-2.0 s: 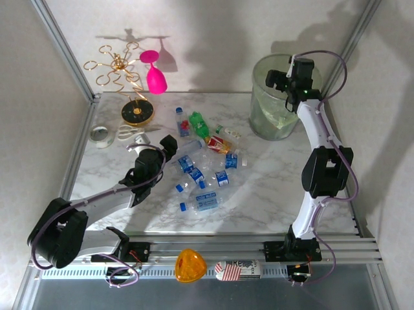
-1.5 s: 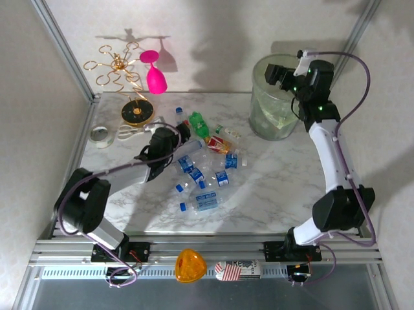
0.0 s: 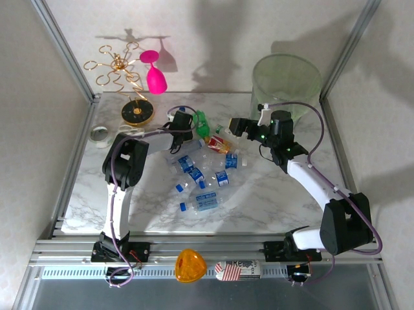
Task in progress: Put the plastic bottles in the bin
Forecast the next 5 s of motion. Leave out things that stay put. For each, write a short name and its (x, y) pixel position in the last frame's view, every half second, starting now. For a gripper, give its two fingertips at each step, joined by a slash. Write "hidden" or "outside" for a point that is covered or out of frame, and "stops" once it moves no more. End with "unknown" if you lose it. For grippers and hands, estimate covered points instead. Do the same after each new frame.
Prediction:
clear bottle with red flower label: (184, 123) (181, 112) (192, 108) (206, 119) (212, 122) (227, 103) (258, 68) (265, 73) (272, 79) (274, 84) (274, 84)
robot's left gripper: (176, 133)/(187, 131) (174, 125)/(185, 122) (191, 127)/(200, 127) (205, 133)/(214, 135) (206, 135)/(218, 139) (178, 133)/(200, 133) (142, 141)/(160, 129) (144, 145)/(160, 132) (145, 145)/(161, 132) (149, 146)/(165, 134) (154, 148)/(170, 136)
robot's right gripper: (231, 121)/(247, 123) (229, 121)/(244, 122) (217, 120)/(230, 121) (206, 122)/(217, 121) (206, 122)/(212, 122) (210, 110)/(218, 109) (260, 55)/(272, 56) (279, 70)/(290, 73) (273, 76)/(295, 80) (274, 66)/(299, 68) (229, 121)/(248, 116)

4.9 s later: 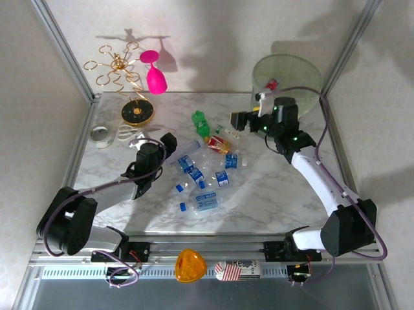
small blue-capped bottle with blue label: (219, 179) (219, 179) (218, 179) (215, 179) (213, 179) (213, 174) (219, 149) (247, 93) (297, 64) (293, 77) (289, 83)
robot's left gripper: (154, 148)/(169, 136) (155, 147)/(171, 136) (155, 147)/(170, 135) (149, 148)/(164, 135) (147, 148)/(163, 135) (147, 148)/(162, 136) (147, 148)/(162, 135) (155, 144)/(171, 135) (170, 141)/(188, 137) (179, 143)/(197, 140) (182, 142)/(200, 140)
robot's right gripper: (233, 114)/(253, 110) (211, 156)/(231, 154) (217, 177)/(236, 184) (214, 173)/(228, 183) (215, 169)/(224, 179) (216, 168)/(223, 176) (216, 140)/(224, 147) (253, 81)/(263, 86) (305, 54)/(315, 63) (299, 68)/(309, 75) (294, 63)/(313, 75)

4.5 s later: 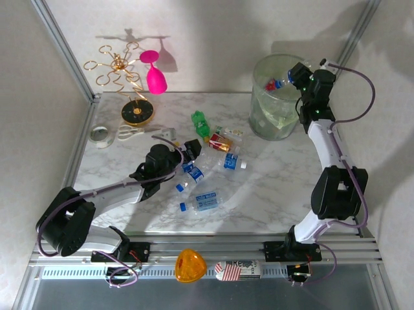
small blue-capped bottle with blue label: (294, 77) (290, 82) (286, 88) (283, 91) stops
wide clear bottle with pale blue label: (202, 202) (202, 202) (202, 202) (202, 202) (203, 201) (205, 198) (209, 186) (217, 159) (222, 144) (222, 143) (230, 124)
robot's left gripper: (179, 143)/(197, 140) (181, 142)/(200, 140) (193, 143)/(213, 148) (201, 174)/(219, 186) (198, 190)/(215, 203) (194, 197)/(207, 208) (203, 185)/(213, 191) (215, 147)/(224, 150) (223, 149)/(231, 151) (222, 147)/(233, 151) (205, 147)/(222, 151)
robot's right gripper: (300, 66)/(310, 74) (293, 64)/(312, 76) (284, 67)/(305, 75) (248, 122)/(264, 128) (240, 129)/(255, 136) (236, 129)/(251, 136) (234, 126)/(249, 131) (228, 123)/(239, 125) (222, 126)/(231, 126) (218, 130)/(223, 130) (224, 110)/(233, 111)

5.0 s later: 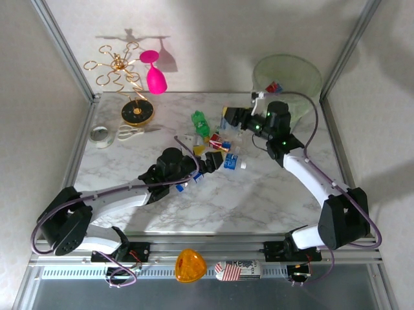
wide clear bottle with pale blue label: (230, 124) (248, 115) (267, 106) (286, 97) hidden (286, 97) stops
unlabelled blue-tinted bottle: (182, 150) (182, 150) (182, 150) (182, 150) (182, 150) (182, 150) (182, 150) (175, 143) (168, 136) (170, 138) (171, 139)
robot's left gripper: (205, 147)/(222, 151) (178, 139)/(197, 136) (162, 147)/(180, 140) (160, 149)/(177, 140) (165, 152)/(182, 144) (166, 150)/(183, 141) (161, 149)/(178, 140) (160, 150)/(176, 141) (160, 150)/(176, 140) (159, 149)/(175, 139) (156, 151)/(172, 141)
robot's right gripper: (225, 110)/(234, 110) (283, 49)/(295, 53) (288, 60)/(301, 68) (288, 49)/(307, 59) (248, 78)/(269, 79) (225, 137)/(244, 133) (217, 155)/(235, 145) (217, 158)/(232, 147) (218, 170)/(233, 159) (219, 172)/(231, 163) (218, 169)/(228, 163)

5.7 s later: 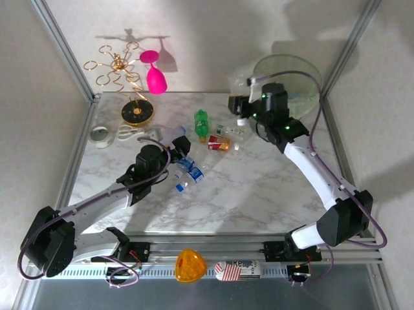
white-capped bottle with blue label: (241, 101) (264, 79) (278, 74) (278, 85) stops
small blue-capped bottle with blue label: (193, 176) (193, 176) (193, 176) (193, 176) (193, 176) (193, 176) (193, 176) (193, 176) (193, 176) (195, 173) (196, 157)
robot's left gripper: (168, 145)/(185, 138) (166, 138)/(185, 133) (165, 141)/(186, 136) (165, 143)/(186, 140) (169, 146)/(190, 143) (167, 148)/(188, 145) (169, 155)/(189, 153) (180, 166)/(198, 168) (187, 170)/(205, 173) (191, 172)/(202, 174) (193, 154)/(204, 155)
robot's right gripper: (231, 98)/(244, 96) (272, 54)/(287, 57) (275, 68)/(288, 71) (269, 60)/(292, 66) (259, 69)/(282, 73) (243, 94)/(265, 96) (233, 122)/(252, 123) (224, 140)/(242, 141) (224, 143)/(242, 144) (223, 144)/(242, 144) (218, 141)/(235, 140)

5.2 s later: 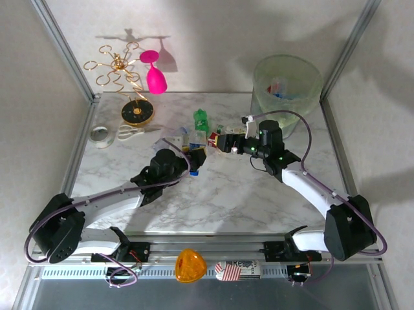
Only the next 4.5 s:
small blue-capped bottle with blue label: (197, 151) (204, 155) (208, 158) (217, 145) (249, 109) (278, 83) (279, 87) (281, 91) hidden (281, 92)
robot's left gripper: (194, 148)/(204, 149) (202, 150)/(211, 153) (207, 154)/(216, 158) (197, 149)/(215, 155) (161, 149)/(179, 144) (155, 154)/(172, 146) (155, 154)/(171, 146) (155, 153)/(173, 146) (171, 135)/(190, 130) (187, 133)/(206, 133)
robot's right gripper: (216, 139)/(231, 137) (207, 140)/(217, 138) (202, 142)/(209, 141) (207, 140)/(216, 138) (247, 88)/(259, 88) (292, 56)/(305, 60) (290, 59)/(302, 65) (284, 57)/(304, 66) (261, 65)/(283, 68) (223, 119)/(241, 119)

